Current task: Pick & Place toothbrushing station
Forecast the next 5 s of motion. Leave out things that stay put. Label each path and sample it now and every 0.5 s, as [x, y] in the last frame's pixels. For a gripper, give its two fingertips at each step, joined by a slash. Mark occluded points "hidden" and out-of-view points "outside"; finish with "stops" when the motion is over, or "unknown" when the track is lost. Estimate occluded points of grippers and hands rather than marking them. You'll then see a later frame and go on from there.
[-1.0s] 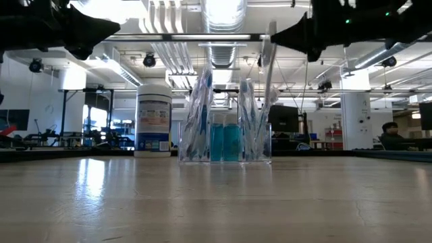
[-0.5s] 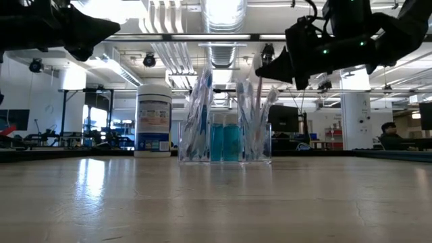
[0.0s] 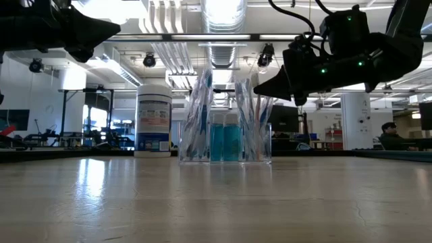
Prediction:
pink toothbrush in clear wrapper: [257, 115] [259, 113] [266, 113] stops
robot's left gripper: [122, 33]/[122, 33] [122, 34]/[122, 33] [122, 34]/[122, 34] [120, 37]/[120, 37] [110, 33]/[110, 33] [105, 52]/[105, 51] [104, 62]/[104, 61] stops
robot's right gripper: [254, 92]/[255, 92] [255, 88]/[256, 90] [266, 66]/[267, 71] [311, 25]/[310, 26] [335, 43]/[335, 44] [341, 39]/[341, 39] [339, 48]/[339, 48] [339, 43]/[339, 44] stops

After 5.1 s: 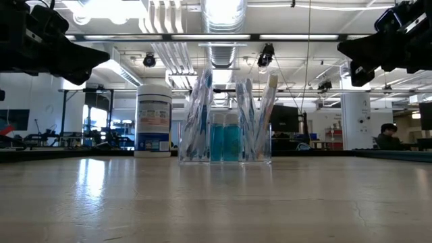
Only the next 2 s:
robot's left gripper: [107, 62]/[106, 61] [107, 61]/[106, 60] [107, 60]/[106, 59] [108, 45]/[108, 45] [109, 49]/[109, 48]

